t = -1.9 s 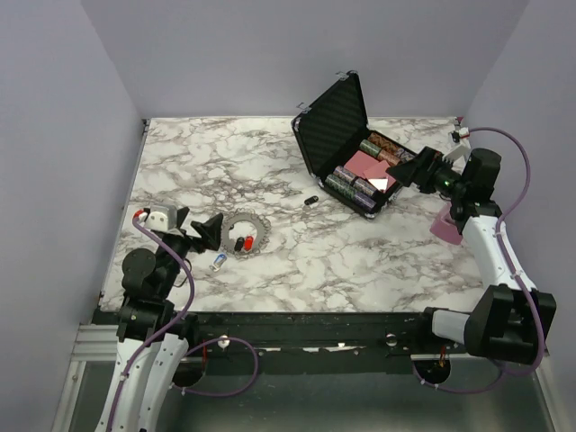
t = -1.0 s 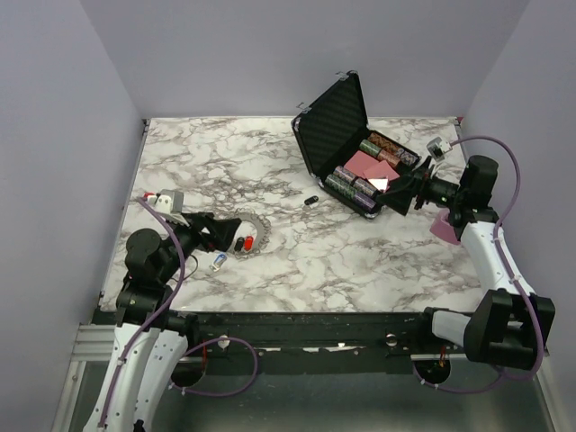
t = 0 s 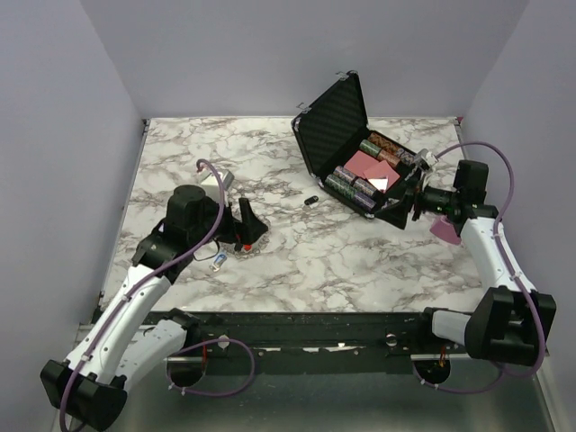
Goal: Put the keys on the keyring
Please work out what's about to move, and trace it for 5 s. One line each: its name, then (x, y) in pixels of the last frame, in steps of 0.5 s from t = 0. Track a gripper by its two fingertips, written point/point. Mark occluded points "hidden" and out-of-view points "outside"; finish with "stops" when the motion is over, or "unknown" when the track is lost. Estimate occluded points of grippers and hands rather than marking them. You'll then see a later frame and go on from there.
robot's left gripper: (242, 221)/(267, 226) (236, 216)/(262, 226) (232, 212)/(258, 224) (235, 214)/(260, 223) (245, 227)/(270, 230) (263, 214)/(288, 218) (219, 218)/(248, 227) (205, 214)/(236, 222) stops
robot's right gripper: (375, 212)/(385, 195) (383, 213)/(396, 192) (387, 205)/(404, 190) (368, 218)/(380, 202) (365, 228)/(375, 210) (355, 232)/(363, 214) (302, 225)/(317, 210) (303, 207)/(312, 203) (303, 203)/(310, 200) (305, 204)/(309, 202) (308, 202)/(308, 202)

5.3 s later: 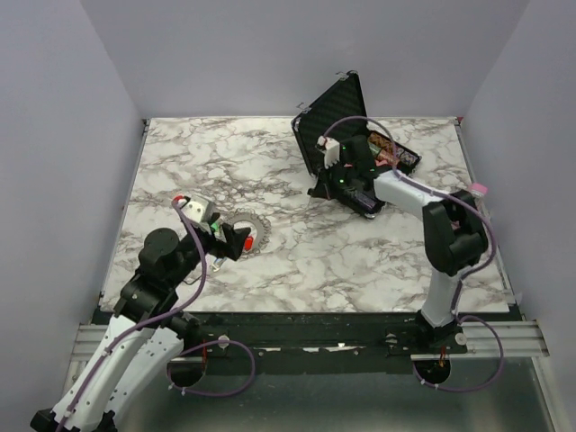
key with black tag: (311, 194) (326, 241) (328, 258) (330, 263) stops
robot's left gripper: (223, 214)/(251, 228) (281, 229)/(291, 252) (311, 249)/(315, 262) (322, 255)/(325, 264) (327, 258)/(329, 263) (329, 260)/(330, 264) (333, 260)/(333, 261) (333, 260)/(334, 262) (332, 260)/(333, 263) (332, 260)/(333, 262) (319, 252)/(325, 264)
robot's right gripper: (313, 194)/(313, 194) (329, 235)/(329, 235) (331, 249)/(331, 249) (333, 257)/(333, 257) stops

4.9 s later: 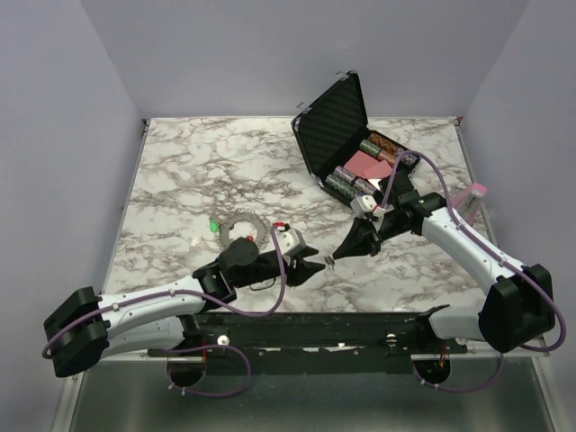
robot's left gripper: (320, 253)/(326, 265) (323, 254)/(328, 264) (326, 255)/(330, 265) (329, 257)/(332, 264) (331, 259)/(333, 262) (332, 259)/(333, 261) (329, 261)/(329, 261) stops

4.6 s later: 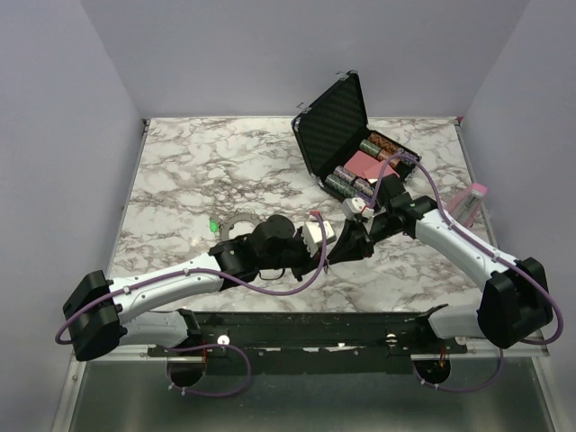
key with black tag: (326, 266) (329, 264) (333, 261) (338, 259) (363, 252) (383, 253) (388, 254) (372, 251) (361, 247) (354, 244) (349, 243)
robot's left gripper: (328, 263)/(328, 263) (328, 264)/(328, 264) (290, 246)/(303, 272) (275, 248)/(291, 271) (274, 247)/(290, 269) (268, 244)/(285, 267) (266, 245)/(284, 268) (263, 246)/(281, 267) stops
robot's right gripper: (329, 262)/(327, 258) (327, 261)/(327, 261) (332, 257)/(332, 257) (341, 251)/(341, 251) (361, 244)/(361, 244) (395, 246)/(395, 246) (395, 248)/(395, 248) (368, 247)/(368, 247) (353, 238)/(353, 238) (350, 237)/(350, 237) (343, 236)/(343, 236)

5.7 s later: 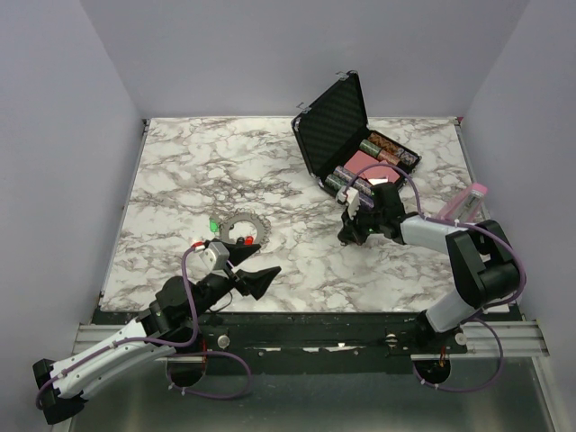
robot's left gripper: (261, 246)/(280, 267) (261, 246)/(280, 267) (261, 246)/(280, 267) (257, 245)/(278, 262) (243, 226)/(270, 233) (247, 234)/(273, 236) (260, 237)/(277, 234) (255, 228)/(269, 227) (239, 213)/(250, 213) (234, 203)/(240, 203) (234, 206)/(237, 206)
robot's right gripper: (339, 235)/(339, 235) (338, 237)/(339, 235) (336, 237)/(340, 231) (338, 228)/(344, 213) (340, 237)/(344, 216) stops

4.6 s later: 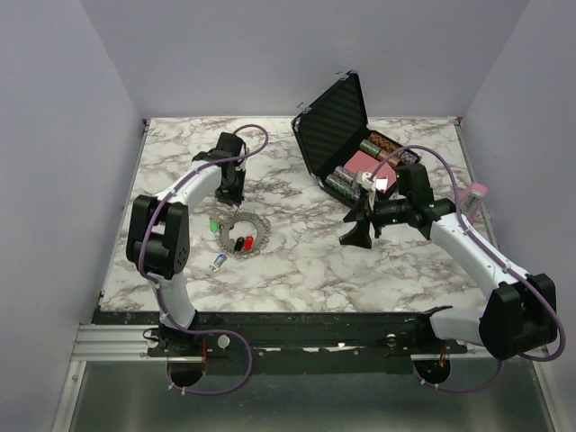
robot's left gripper: (233, 204)/(238, 204) (234, 207)/(238, 208) (235, 207)/(238, 208) (234, 209)/(238, 210) (222, 202)/(230, 202) (227, 208)/(234, 207) (234, 211)/(240, 211) (227, 243)/(233, 242) (211, 232)/(215, 229) (213, 239)/(216, 236) (215, 241)/(217, 239)

